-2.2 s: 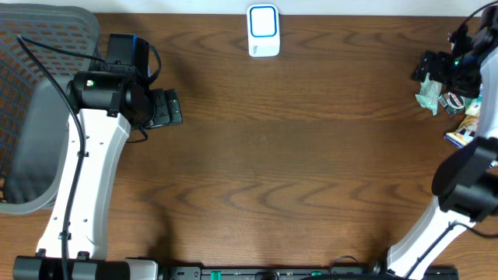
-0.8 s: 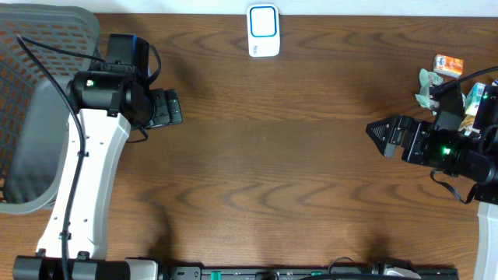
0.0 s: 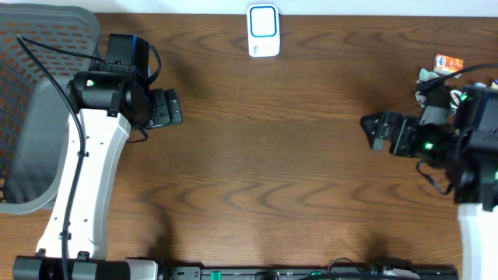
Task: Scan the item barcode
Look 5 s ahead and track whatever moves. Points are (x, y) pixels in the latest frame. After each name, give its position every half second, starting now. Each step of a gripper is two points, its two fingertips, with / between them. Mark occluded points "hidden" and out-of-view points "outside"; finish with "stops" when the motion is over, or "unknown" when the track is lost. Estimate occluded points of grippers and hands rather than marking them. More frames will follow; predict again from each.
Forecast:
robot's right gripper: (364, 119)/(402, 125) (356, 145)/(397, 143) (355, 149)/(396, 141) (359, 152)/(400, 147) (364, 153)/(404, 152) (358, 159)/(400, 157) stops

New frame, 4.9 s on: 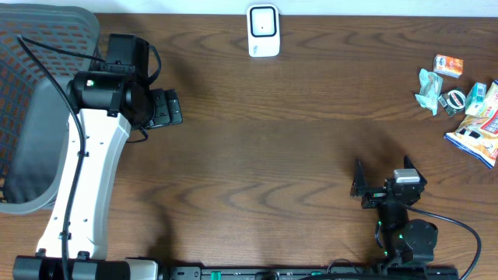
robot's left gripper: (129, 121)/(172, 113) (137, 133)/(178, 126) (143, 159)/(181, 152) (148, 166)/(187, 165) (145, 155)/(184, 158) (135, 150)/(176, 153) (134, 158)/(175, 159) (130, 159)/(172, 159) stops

